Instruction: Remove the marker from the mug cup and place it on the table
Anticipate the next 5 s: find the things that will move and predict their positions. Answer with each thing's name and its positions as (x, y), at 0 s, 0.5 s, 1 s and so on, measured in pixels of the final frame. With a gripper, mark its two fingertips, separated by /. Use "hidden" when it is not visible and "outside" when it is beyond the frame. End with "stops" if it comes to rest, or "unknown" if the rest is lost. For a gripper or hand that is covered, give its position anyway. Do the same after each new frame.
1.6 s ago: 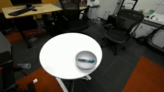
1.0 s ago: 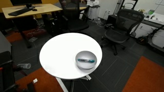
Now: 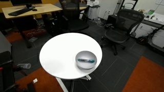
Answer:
gripper: (8, 0)/outside (43, 15)/(45, 8) (64, 30)/(65, 21) (76, 41)/(75, 32) (80, 48)/(79, 39) (81, 49)/(80, 40) (81, 51)/(80, 42) (84, 55)/(85, 46) (86, 58)/(86, 49) (87, 61)/(87, 52) (89, 63)/(89, 55)

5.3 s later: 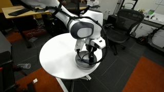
teal marker: (86, 61) (86, 61) (86, 61) (86, 61) (86, 61) (86, 61) (86, 60) (84, 56) (77, 51) (69, 46) (68, 45)
gripper: (91, 65)/(90, 56) (93, 66)/(92, 58) (92, 66)/(91, 58) (91, 66)/(89, 58) (90, 64)/(89, 59) (89, 63)/(89, 62) (90, 62)/(90, 60) (89, 58)/(88, 56) (82, 52)/(82, 50) (72, 45)/(71, 44) (69, 43)/(68, 42)

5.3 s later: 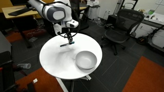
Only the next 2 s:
teal marker: (67, 44) (70, 47) (72, 49) (72, 50) (72, 49)
gripper: (71, 44)/(70, 43) (74, 45)/(73, 45) (76, 46)/(74, 43) (76, 46)/(73, 41) (74, 44)/(71, 39)

